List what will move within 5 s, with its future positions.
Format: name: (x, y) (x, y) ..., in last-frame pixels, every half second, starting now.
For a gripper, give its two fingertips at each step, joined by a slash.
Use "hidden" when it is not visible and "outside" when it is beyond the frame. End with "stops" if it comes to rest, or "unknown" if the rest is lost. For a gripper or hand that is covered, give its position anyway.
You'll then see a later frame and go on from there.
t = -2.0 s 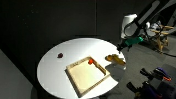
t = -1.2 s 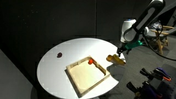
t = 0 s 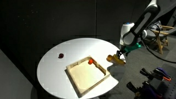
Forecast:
yellow banana: (119, 60) (119, 60) (119, 60) (119, 60) (120, 60) (120, 59) (121, 57) (121, 55) (119, 54) (116, 54) (115, 55)
gripper: (126, 56)/(119, 59) (126, 57)/(119, 59) (126, 58)/(119, 60) (126, 58)/(119, 60) (124, 59)/(120, 61) (123, 58)/(121, 60) (123, 57)/(120, 58) (123, 54)/(120, 56) (121, 54)/(118, 55) (118, 54)/(115, 55) (116, 55)/(114, 57)

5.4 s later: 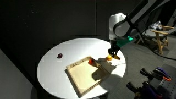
yellow banana: (114, 56) (114, 56) (113, 56) (109, 55) (106, 56) (103, 58) (101, 60) (98, 60) (96, 62) (94, 65) (95, 67)
gripper: (116, 55)/(113, 57) (116, 56)/(113, 57) (116, 55)/(113, 57) (112, 55)/(109, 56) (108, 56)/(105, 58) (106, 58)/(103, 60) (104, 60)/(101, 62) (101, 60)/(99, 63) (98, 62)/(96, 64) (96, 64)/(94, 67) (98, 66)/(95, 68)

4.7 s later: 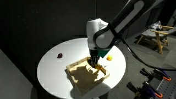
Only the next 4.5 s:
yellow banana: (94, 65) (95, 69) (95, 72) (94, 73) (94, 72) stops
gripper: (97, 65)/(94, 67) (99, 66)/(96, 69) (100, 67)/(97, 70) (101, 64)/(96, 70) (102, 59)/(96, 65) (104, 53)/(98, 58) (110, 47)/(103, 51) (117, 40)/(110, 44) (126, 35)/(119, 39) (131, 32)/(123, 36)

